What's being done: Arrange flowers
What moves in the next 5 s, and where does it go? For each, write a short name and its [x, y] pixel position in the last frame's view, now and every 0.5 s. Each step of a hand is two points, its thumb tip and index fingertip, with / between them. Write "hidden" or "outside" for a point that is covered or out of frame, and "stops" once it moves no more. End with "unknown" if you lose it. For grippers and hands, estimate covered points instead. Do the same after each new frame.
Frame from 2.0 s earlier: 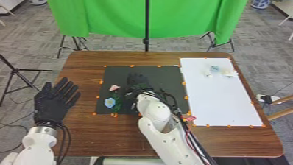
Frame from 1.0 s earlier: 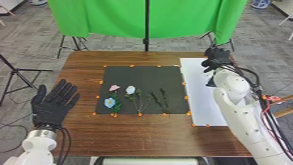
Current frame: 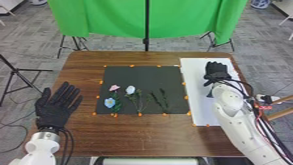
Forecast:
small white flower: hidden [152, 78] [148, 85] [144, 94] [144, 96] [143, 97] [143, 98] stops
large white flower: [230, 73] [230, 73] [230, 73] [230, 73] [230, 73] [230, 73] [230, 73] [230, 73] [218, 72] [204, 70] [184, 76]
right hand: [205, 85]/[207, 74] [167, 83]/[168, 74] [148, 89]/[147, 81] [144, 97]/[144, 88] [143, 98]/[144, 88] [161, 93]/[162, 83] [193, 85]/[192, 78] [224, 78]/[222, 73] [221, 78]/[218, 71] [209, 80]/[205, 71] [188, 85]/[184, 75]

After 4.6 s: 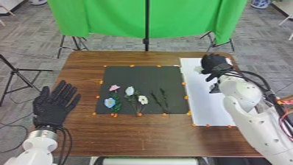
large white flower: [201, 70] [180, 78] [159, 86] stops
round teal flower: hidden hidden [215, 68] [215, 68] [215, 68] [215, 68] [215, 68] hidden hidden [182, 81] [175, 94]
left hand: [46, 88]/[63, 82] [45, 88]/[62, 82] [44, 88]/[61, 82] [41, 88]/[59, 82] [40, 88]/[58, 82] [40, 88]/[58, 81] [40, 87]/[59, 80] [44, 86]/[61, 80] [44, 87]/[62, 81] [45, 87]/[63, 81] [48, 86]/[65, 80]
right hand: [206, 80]/[202, 71] [184, 86]/[179, 76] [161, 91]/[156, 81] [158, 92]/[153, 81] [163, 88]/[158, 76] [179, 77]/[175, 63] [212, 70]/[210, 56] [215, 79]/[213, 70] [206, 80]/[206, 74] [179, 85]/[179, 78] [172, 99]/[173, 90]

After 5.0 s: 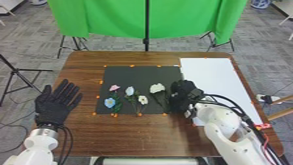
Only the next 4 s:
left hand: [48, 86]/[65, 80] [46, 87]/[64, 81] [45, 88]/[63, 82] [45, 88]/[63, 82] [42, 83]/[59, 77] [37, 74]/[54, 67] [17, 64]/[36, 56] [12, 60]/[31, 51] [23, 63]/[41, 54]
right hand: [172, 99]/[173, 90] [169, 97]/[168, 82] [169, 97]/[168, 79] [167, 97]/[169, 78] [183, 83]/[185, 64] [209, 61]/[210, 40] [206, 66]/[214, 46] [205, 68]/[216, 49] [207, 72]/[218, 53]

